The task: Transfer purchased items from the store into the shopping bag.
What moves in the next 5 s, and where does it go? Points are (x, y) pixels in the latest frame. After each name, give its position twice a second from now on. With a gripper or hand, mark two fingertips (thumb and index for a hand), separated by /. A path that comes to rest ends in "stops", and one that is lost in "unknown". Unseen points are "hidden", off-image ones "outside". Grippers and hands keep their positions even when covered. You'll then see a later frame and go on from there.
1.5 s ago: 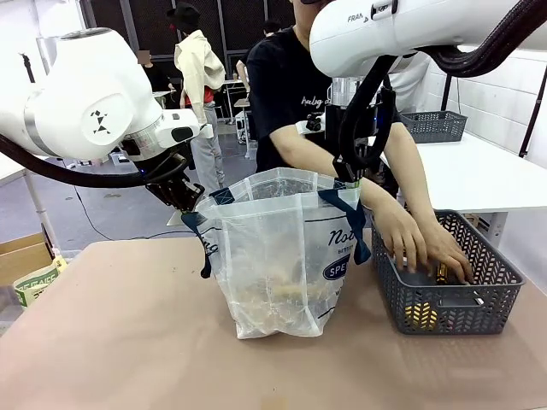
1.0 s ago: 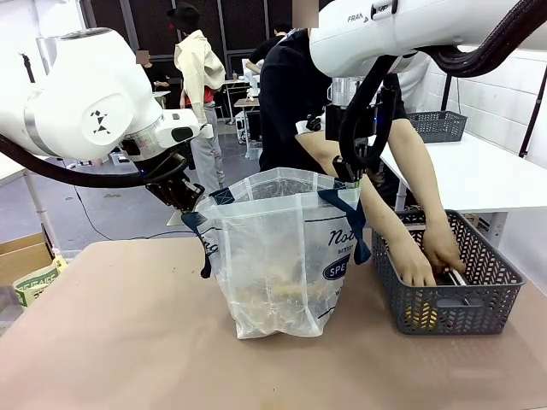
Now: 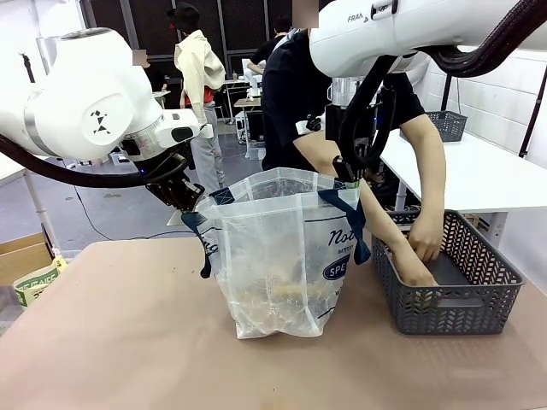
small rounded yellow item: hidden hidden hidden (256, 150) (238, 130) (236, 104) (250, 169) (265, 244) (279, 316) stops
black pen with pink cap: hidden hidden hidden (250, 129) (235, 108) (233, 78) (262, 150) (279, 194) hidden hidden hidden
yellow-handled screwdriver: hidden hidden hidden hidden (273, 155) (255, 214) hidden hidden hidden hidden hidden
slim white and blue tool: hidden hidden hidden (293, 138) (265, 178) hidden hidden (289, 308) (291, 303) stops
hand on the left: (436, 290)/(431, 299) (382, 236)/(380, 245) (328, 182)/(330, 192) (259, 127)/(262, 142) (244, 108)/(244, 117) (245, 85)/(240, 89) (262, 152)/(263, 160) (276, 176)/(283, 181) (283, 142)/(295, 136) outside outside
hand on the right: (410, 247)/(418, 258) outside outside (298, 137)/(293, 145) (267, 146)/(268, 161) (252, 182)/(253, 198) (296, 161)/(288, 179) (337, 157)/(326, 173) (365, 178)/(362, 186) (367, 192)/(368, 200) (370, 205)/(374, 215)

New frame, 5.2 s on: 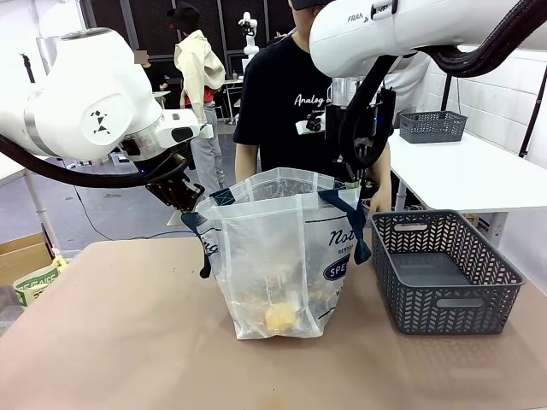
dark gray plastic basket: (444, 272) (443, 269) (435, 254) (412, 201) (425, 168) (454, 158) (475, 158) (489, 158) (493, 159) stops
hand on the left: outside outside outside outside outside (429, 139)/(440, 155) (455, 144)/(467, 155) (469, 147)/(480, 155) (463, 148)/(471, 153) (450, 152)/(455, 155) (412, 168)/(411, 175)
hand on the right: (371, 211)/(376, 220) (395, 207)/(399, 219) (408, 194)/(413, 210) (389, 167)/(397, 183) outside (391, 132)/(404, 137) outside outside outside (420, 128)/(421, 136) (409, 108)/(408, 116)
robot's left gripper: (193, 220)/(192, 220) (193, 220)/(192, 220) (193, 220)/(192, 220) (193, 220)/(192, 220) (193, 220)/(192, 220) (196, 219)/(196, 218) (225, 213)/(224, 213) stops
robot's right gripper: (353, 198)/(352, 198) (353, 198)/(352, 198) (353, 198)/(352, 198) (353, 198)/(352, 198) (353, 198)/(352, 198) (351, 198)/(350, 198) (332, 194)/(332, 194) (317, 193)/(316, 193) (317, 193)/(316, 194) (309, 193)/(308, 194) (310, 194)/(309, 194)

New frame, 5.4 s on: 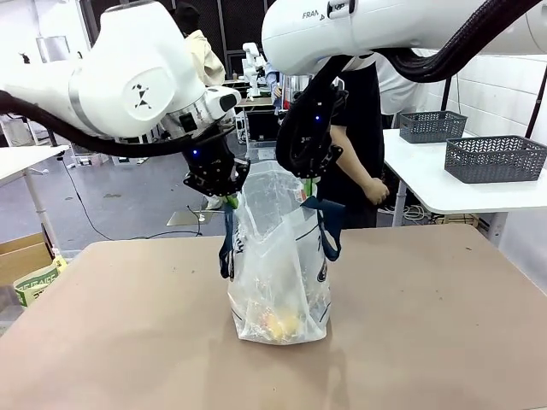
translucent shopping bag with navy handles: (279, 253) (278, 253) (276, 254) (273, 257) (273, 259) (272, 260) (272, 260) (271, 260) (269, 258) (267, 256) (266, 254)
dark gray plastic basket: (432, 126) (432, 126) (432, 126) (432, 126) (432, 126) (445, 135) (461, 142) stops
hand on the left: (385, 188)/(388, 195) (387, 194)/(390, 200) (371, 218)/(370, 227) (375, 223)/(372, 232) (369, 222)/(365, 232) (365, 222)/(362, 232) (362, 222)/(359, 232) (362, 221)/(358, 231) (359, 222)/(356, 232) (359, 222)/(355, 232) (355, 222)/(349, 231)
second person's hand: outside outside outside outside (416, 118)/(420, 125) (424, 124)/(429, 131) (437, 130)/(444, 136) (443, 129)/(449, 134) outside outside outside
robot's left gripper: (235, 206)/(235, 206) (228, 202)/(228, 202) (233, 201)/(233, 201) (249, 200)/(249, 200) (250, 203)/(250, 204) (252, 204)/(252, 204) (259, 201)/(259, 201) (264, 197)/(261, 198) (279, 194)/(256, 199) (284, 180)/(246, 190) (273, 175)/(234, 184)
robot's right gripper: (309, 195)/(309, 195) (307, 195)/(307, 195) (306, 196)/(305, 196) (289, 193)/(288, 193) (285, 193)/(284, 193) (282, 193)/(281, 193) stops

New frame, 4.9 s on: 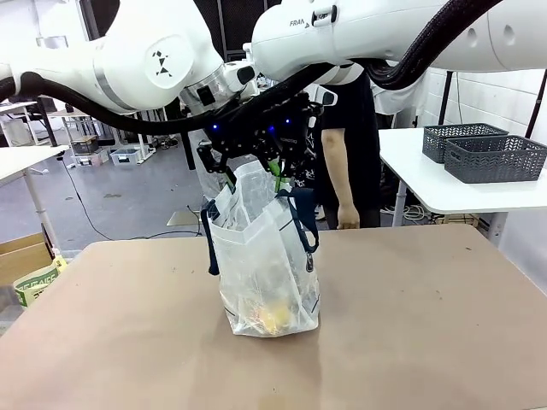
translucent shopping bag with navy handles: (266, 254) (265, 254) (265, 254) (267, 257) (268, 260) (269, 261) (269, 261) (270, 261) stops
hand on the left: (359, 222)/(355, 232) (340, 220)/(333, 225) (324, 212)/(321, 218) (323, 211)/(319, 216) (324, 208)/(319, 213) (323, 199)/(323, 206) (321, 199)/(322, 206) (320, 200)/(320, 207) (318, 200)/(317, 207) stops
hand on the right: outside outside (317, 192)/(317, 202) (318, 196)/(318, 205) (319, 196)/(319, 206) (322, 188)/(319, 199) (320, 204)/(322, 213) (319, 203)/(320, 211) (315, 200)/(318, 210) (315, 196)/(317, 209) (317, 192)/(317, 207)
robot's left gripper: (277, 175)/(238, 183) (254, 180)/(214, 186) (243, 195)/(202, 202) (256, 206)/(217, 218) (275, 198)/(238, 214) (284, 198)/(249, 215) (287, 188)/(252, 207) (292, 191)/(259, 211) (290, 201)/(255, 217) (282, 211)/(244, 221) (273, 219)/(241, 224)
robot's right gripper: (279, 192)/(279, 192) (280, 193)/(279, 192) (280, 194)/(279, 194) (280, 196)/(279, 196) (280, 197)/(279, 197) (280, 198)/(279, 198) (280, 200)/(279, 199) (279, 201)/(278, 201) (272, 207)/(271, 207) stops

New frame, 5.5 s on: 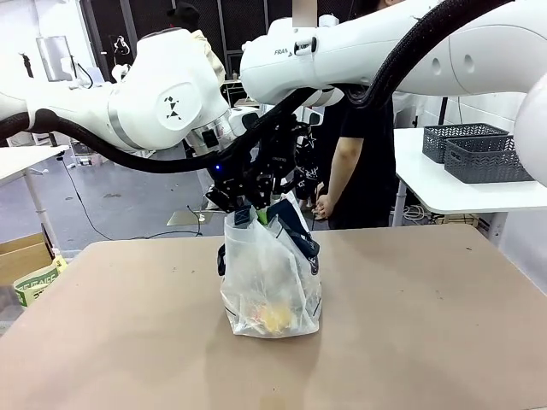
translucent shopping bag with navy handles: (271, 265) (272, 265) (272, 265) (272, 262) (272, 257) (273, 256) (273, 256) (273, 256) (273, 256) (272, 253) (262, 245)
small rounded yellow item: (275, 318) (275, 318) (275, 318) (275, 318) (275, 318) (275, 318) (275, 318) (275, 318) (275, 318) (275, 314) (262, 304)
hand on the right: (319, 188)/(316, 205) (318, 200)/(318, 214) (315, 201)/(318, 214) (319, 202)/(320, 215) (321, 202)/(323, 215) (321, 201)/(323, 214) stops
robot's left gripper: (266, 222)/(252, 224) (259, 223)/(258, 223) (259, 222)/(258, 223) (259, 223)/(258, 223) (259, 223)/(258, 223) (259, 222)/(258, 222) (259, 222)/(258, 222) (259, 222)/(258, 222) (259, 222)/(258, 222) (257, 221)/(256, 221) (239, 194)/(239, 194)
robot's right gripper: (270, 209)/(269, 209) (270, 208)/(269, 208) (271, 208)/(270, 208) (275, 204)/(267, 202) (292, 190)/(264, 183) (316, 172)/(277, 160) (359, 170)/(327, 166) (379, 155)/(363, 164) stops

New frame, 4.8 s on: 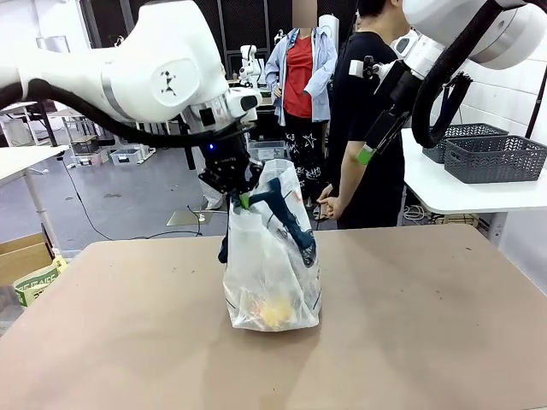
translucent shopping bag with navy handles: (271, 250) (240, 229) (199, 204) (153, 202) (130, 208) (128, 211) (127, 212) (125, 210) (117, 225) (114, 232) (103, 237)
small rounded yellow item: (275, 312) (242, 286) (198, 262) (136, 263) (114, 269) (116, 272) (117, 271) (118, 267) (111, 282) (116, 289) (115, 293)
robot's left gripper: (247, 207)/(246, 207) (227, 177)/(226, 177) (186, 149)/(186, 149) (130, 148)/(129, 148) (103, 153)/(102, 153) (106, 158)/(105, 158) (109, 164)/(109, 164) (107, 162)/(106, 162) (94, 180)/(93, 180) (83, 194)/(83, 194) (82, 195)/(72, 195)

